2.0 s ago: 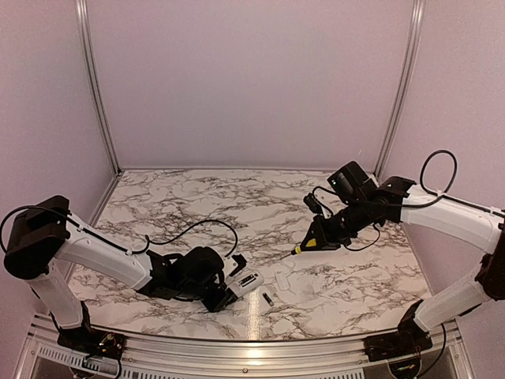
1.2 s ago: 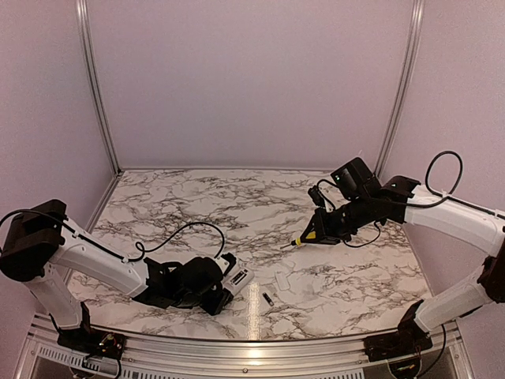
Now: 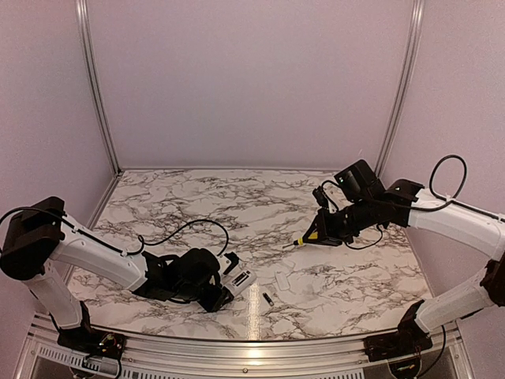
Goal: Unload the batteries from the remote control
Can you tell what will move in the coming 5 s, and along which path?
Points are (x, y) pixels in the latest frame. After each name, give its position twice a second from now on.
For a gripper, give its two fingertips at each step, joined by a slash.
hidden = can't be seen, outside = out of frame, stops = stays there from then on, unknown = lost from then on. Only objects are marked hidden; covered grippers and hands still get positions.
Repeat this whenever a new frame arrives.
white remote control: (236, 287) (238, 287) (241, 287) (245, 287) (246, 287) (250, 286) (252, 285) (254, 284) stops
yellow-handled screwdriver: (304, 240) (302, 244) (298, 247) (289, 256) (279, 267) (277, 267) (276, 268) (275, 267) (275, 265) stops
small black battery: (241, 278) (244, 278) (247, 278) (251, 278) (252, 279) (255, 277) (257, 275) (258, 274) stops
robot's left gripper: (221, 290)/(232, 299) (224, 289)/(234, 299) (225, 290)/(237, 300) (233, 292)/(245, 302) (233, 292)/(245, 302) (234, 290)/(247, 298) (240, 288)/(253, 295) (240, 288)/(253, 295) (241, 288)/(254, 295) stops
robot's right gripper: (304, 239)/(308, 240) (304, 238)/(308, 239) (298, 247)/(301, 249) (289, 257)/(293, 259) (278, 265)/(282, 268) (277, 263)/(281, 266) (275, 266)/(279, 268) (272, 262)/(276, 265) (276, 261)/(280, 264) (274, 262)/(278, 265) (278, 258)/(282, 261)

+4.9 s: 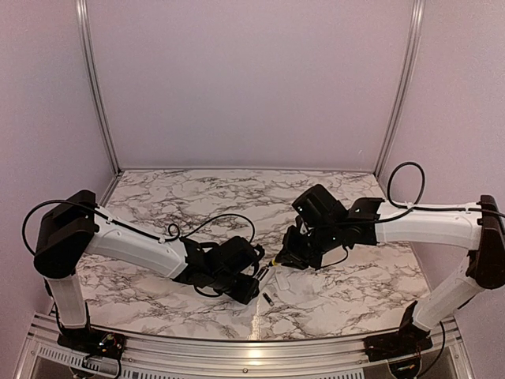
yellow-handled screwdriver: (278, 262) (279, 265) (279, 267) (278, 267) (278, 267) (278, 267) (277, 266) (276, 265) (275, 264) (275, 260) (287, 244)
robot's right gripper: (277, 258)/(281, 261) (279, 262)/(283, 265) (279, 263)/(283, 265) (278, 263)/(282, 266) (277, 264)/(281, 267) (277, 264)/(281, 266) (275, 263)/(280, 265) (274, 263)/(278, 264) (273, 262)/(278, 263) (273, 262)/(277, 263) (287, 242)/(291, 244)

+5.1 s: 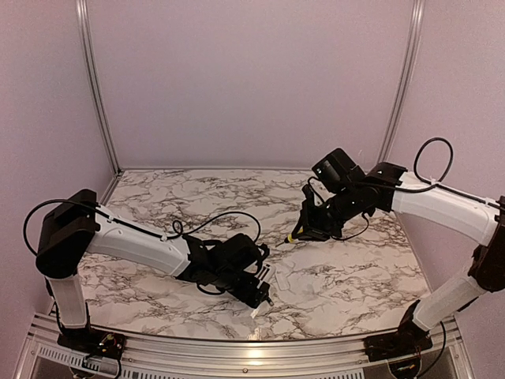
yellow-handled screwdriver: (293, 236) (292, 220) (280, 222) (270, 230) (266, 233) (260, 232) (236, 230) (203, 229) (190, 241) (193, 262) (199, 268)
robot's left gripper: (241, 280)/(267, 296) (231, 249)/(252, 275) (227, 224)/(238, 265) (250, 229)/(255, 254) (258, 240)/(259, 245) (257, 239)/(259, 244) (228, 243)/(231, 246) (192, 239)/(196, 240) (190, 260)/(193, 260) (190, 276)/(194, 276) (186, 275)/(198, 275)
robot's right gripper: (293, 235)/(298, 237) (293, 219)/(297, 220) (282, 221)/(285, 221) (270, 233)/(273, 233) (268, 234)/(270, 234) (262, 231)/(274, 231) (280, 191)/(304, 195) (289, 188)/(316, 191) (293, 191)/(321, 195) (300, 197)/(328, 201) (303, 200)/(331, 205)

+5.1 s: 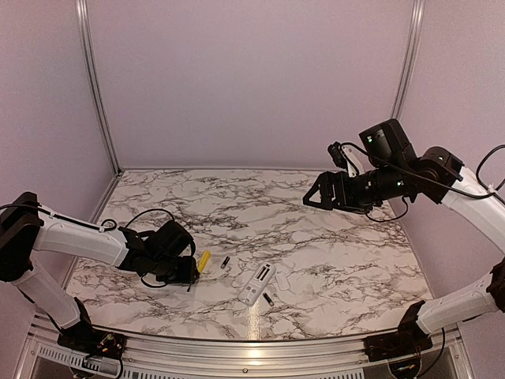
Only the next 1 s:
robot's left gripper: (185, 275)/(198, 275) (166, 226)/(197, 227) (123, 188)/(157, 192)
robot's right gripper: (304, 200)/(332, 205) (311, 189)/(341, 195) (331, 169)/(359, 178)

